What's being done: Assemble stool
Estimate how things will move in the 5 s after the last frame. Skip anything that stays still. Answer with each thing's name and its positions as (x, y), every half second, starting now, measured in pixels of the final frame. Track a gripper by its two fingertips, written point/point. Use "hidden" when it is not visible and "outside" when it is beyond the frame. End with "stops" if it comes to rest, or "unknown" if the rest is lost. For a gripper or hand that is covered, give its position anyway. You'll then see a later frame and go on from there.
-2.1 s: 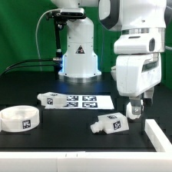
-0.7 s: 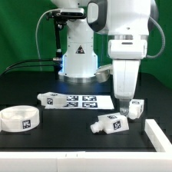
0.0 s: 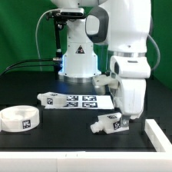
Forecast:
white stool leg: (111, 124) (111, 124) (107, 123) (90, 109) (97, 104) (95, 104) (93, 107) stops
gripper: (124, 124)/(118, 115) (111, 131)/(107, 121) (107, 128)/(105, 122) (87, 113)/(91, 109) (89, 107)/(100, 106) (88, 106)/(100, 105) (86, 108)/(98, 108) (75, 93)/(99, 92) (70, 94)/(94, 92) (43, 94)/(67, 90) (31, 100)/(56, 95)

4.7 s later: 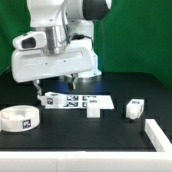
round white stool seat: (20, 119) (20, 119) (22, 118) (23, 118) (43, 119) (66, 122) (90, 131) (111, 138) (125, 142) (131, 143) (132, 143)
gripper: (43, 95)/(68, 90) (27, 106)/(52, 100) (23, 115)/(47, 109) (24, 116)/(43, 111) (42, 113)/(53, 110) (64, 117)/(75, 112) (96, 129)/(104, 123) (101, 132)/(108, 126) (121, 139)/(126, 132) (130, 140)/(135, 134) (129, 142)/(136, 132)

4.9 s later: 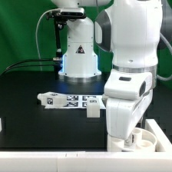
white stool leg: hidden (135, 109) (135, 109) (135, 109) (135, 109) (135, 109) (136, 109) (141, 109) (144, 108) (141, 108) (137, 108)
gripper: (130, 141)/(135, 133) (130, 121)/(143, 110) (126, 114)/(146, 107) (124, 100)/(151, 99) (123, 101)/(148, 103) (124, 104)/(148, 107) (130, 107)/(146, 109) (130, 110)/(141, 108) (137, 110)/(143, 106) (133, 111)/(134, 107) (138, 110)/(132, 107)

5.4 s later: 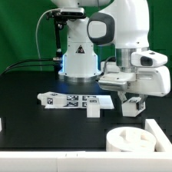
gripper: (139, 109)/(129, 107) (141, 109)/(128, 108) (147, 100)/(126, 98) (163, 98)/(147, 97) (153, 100)/(151, 97) (142, 101)/(152, 98) (132, 101)/(154, 97) (130, 100)/(155, 98) (120, 102)/(145, 102) (117, 101)/(141, 102) (118, 101)/(142, 101)

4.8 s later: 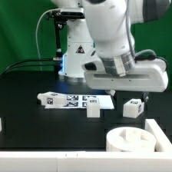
white stool leg: (134, 108) (134, 108) (134, 108) (134, 108) (133, 108) (133, 100) (135, 92) (134, 85) (128, 90) (130, 95) (135, 99)
gripper: (118, 100)/(142, 101) (121, 105)/(145, 104) (120, 104)/(144, 105) (119, 105)/(142, 107) (121, 105)/(141, 107) (126, 102)/(137, 103) (128, 90)/(141, 89) (125, 76)/(140, 73) (120, 84)/(136, 81) (114, 83)/(131, 80) (130, 85)/(147, 82)

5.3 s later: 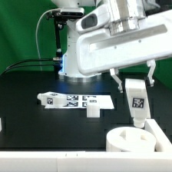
white stool leg: (138, 102) (140, 113) (142, 121) (143, 124) (144, 127) (144, 126) stops
gripper: (128, 90)/(145, 86) (131, 104)/(149, 101) (132, 109)/(149, 106) (133, 113)/(150, 110) (136, 116)/(153, 114) (132, 117)/(159, 113) (134, 110)/(169, 103) (131, 111)/(164, 104) (135, 113)/(161, 105) (146, 123)/(155, 114) (144, 126)/(150, 117)

